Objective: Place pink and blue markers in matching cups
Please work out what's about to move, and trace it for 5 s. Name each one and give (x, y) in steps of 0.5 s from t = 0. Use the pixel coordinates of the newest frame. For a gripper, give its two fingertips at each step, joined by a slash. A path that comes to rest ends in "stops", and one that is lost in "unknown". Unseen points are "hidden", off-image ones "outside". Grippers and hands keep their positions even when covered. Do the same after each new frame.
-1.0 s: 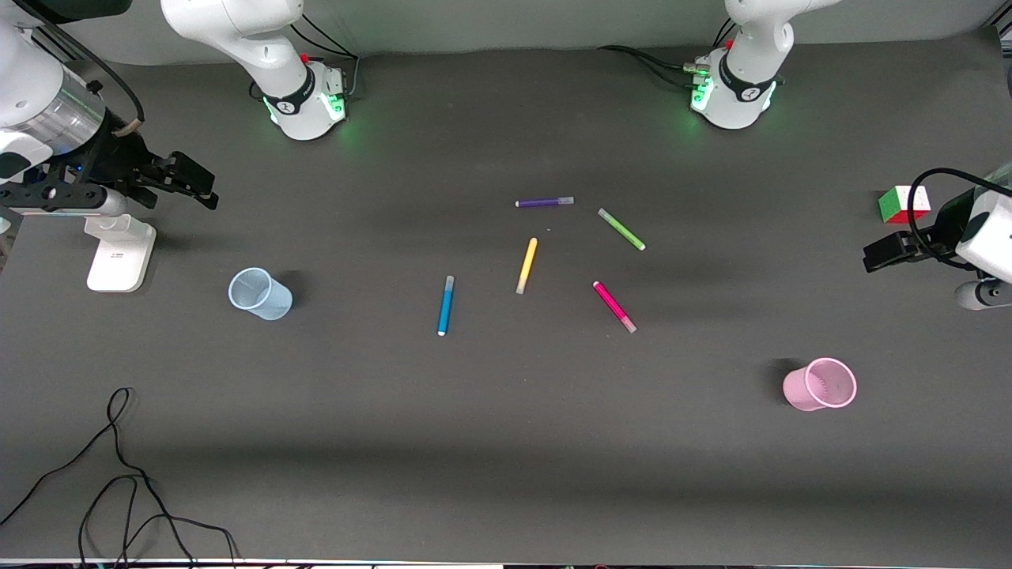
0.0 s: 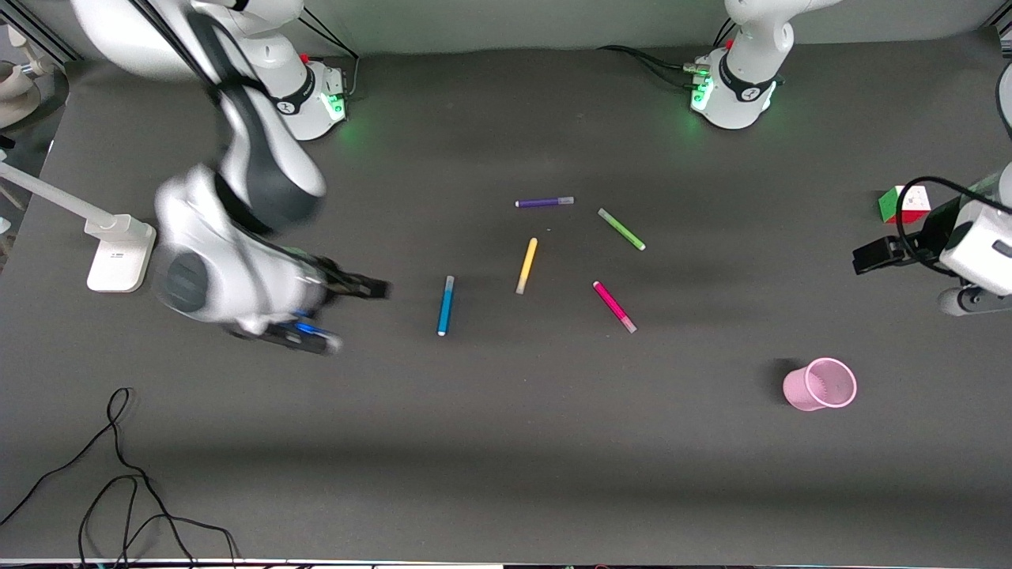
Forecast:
blue marker: (446, 305) (447, 305) (448, 305) (448, 305) (398, 312) (282, 308) (213, 290) (240, 290) (251, 292) (263, 294) (263, 294)
pink marker: (613, 307) (613, 307) (613, 307) (613, 307) (613, 307) (613, 307) (612, 307) (625, 313) (701, 327) (776, 341) (818, 347)
robot's left gripper: (859, 269)/(922, 260) (803, 303)/(860, 296) (684, 329)/(734, 316) (614, 327)/(656, 311) (594, 312)/(630, 297) (596, 306)/(621, 295) (599, 299)/(615, 292) (604, 297)/(611, 294) (635, 307)/(643, 303) (767, 330)/(776, 328) (805, 334)/(812, 332)
robot's right gripper: (338, 276)/(383, 286) (422, 300)/(460, 314) (427, 312)/(457, 324) (436, 320)/(442, 323) (400, 331)/(407, 334) (241, 330)/(250, 331) (206, 299)/(214, 299) (224, 299)/(232, 299) (219, 307)/(234, 307) (195, 296)/(239, 295) (133, 258)/(185, 257)

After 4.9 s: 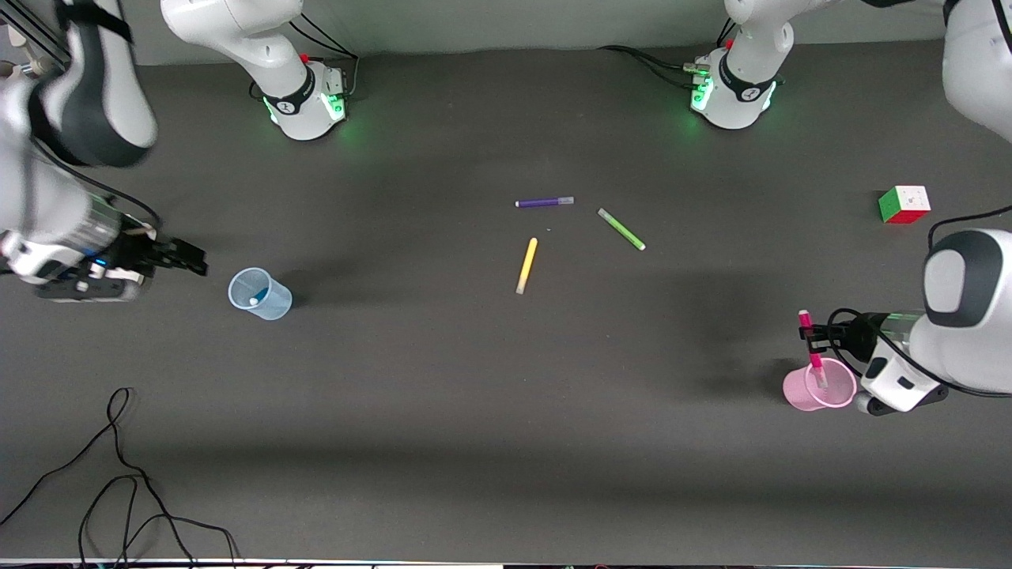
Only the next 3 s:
pink marker: (813, 346) (833, 349) (830, 354) (829, 355) (825, 363) (821, 372) (818, 380)
robot's left gripper: (804, 333)/(812, 331) (824, 335)/(831, 333) (823, 339)/(830, 337) (821, 341)/(828, 339) (820, 342)/(835, 339) (819, 349)/(857, 343) (813, 342)/(864, 337)
robot's right gripper: (153, 271)/(203, 271) (95, 236)/(152, 234) (107, 246)/(163, 243) (122, 248)/(179, 244) stops

